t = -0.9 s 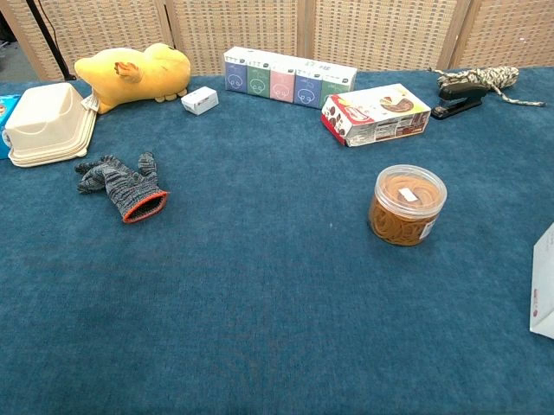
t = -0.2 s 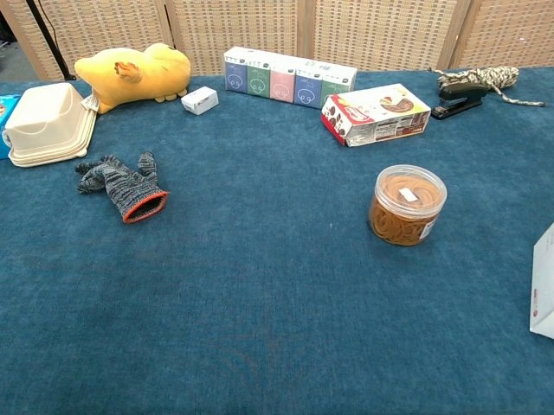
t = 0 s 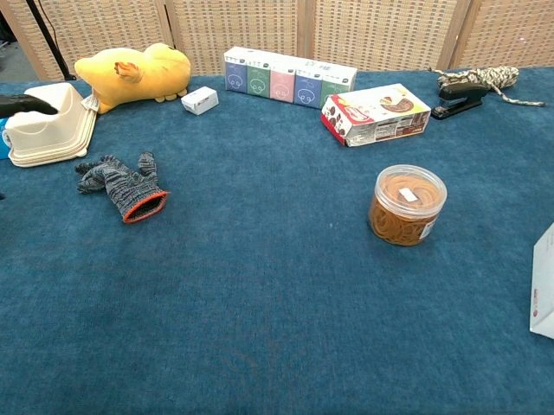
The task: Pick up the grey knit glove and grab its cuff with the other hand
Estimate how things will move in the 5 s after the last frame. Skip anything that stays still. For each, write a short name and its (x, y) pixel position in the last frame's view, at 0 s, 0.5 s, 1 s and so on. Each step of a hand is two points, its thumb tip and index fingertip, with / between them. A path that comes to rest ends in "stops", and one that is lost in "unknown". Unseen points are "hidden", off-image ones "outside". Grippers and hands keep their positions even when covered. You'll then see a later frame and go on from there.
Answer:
grey knit glove with orange cuff: (125, 186) (125, 186) (127, 188) (134, 186) (175, 163) (228, 135) (278, 121) (299, 124) (298, 124) (299, 121) (309, 105)
left robot hand: (3, 197)/(57, 112) (99, 188)/(143, 132) (100, 184)/(138, 161) (111, 182)/(130, 171) (151, 160)/(171, 145) (206, 132)/(225, 118) (256, 119)/(274, 104) (280, 123)/(298, 106) (287, 129)/(304, 107) (280, 122)/(297, 101) (290, 107)/(306, 84)
right robot hand: outside outside outside outside outside (552, 296)/(435, 167) (504, 292)/(389, 165) (439, 284)/(337, 169) (416, 261)/(325, 152) (428, 237)/(358, 135) (434, 241)/(370, 140)

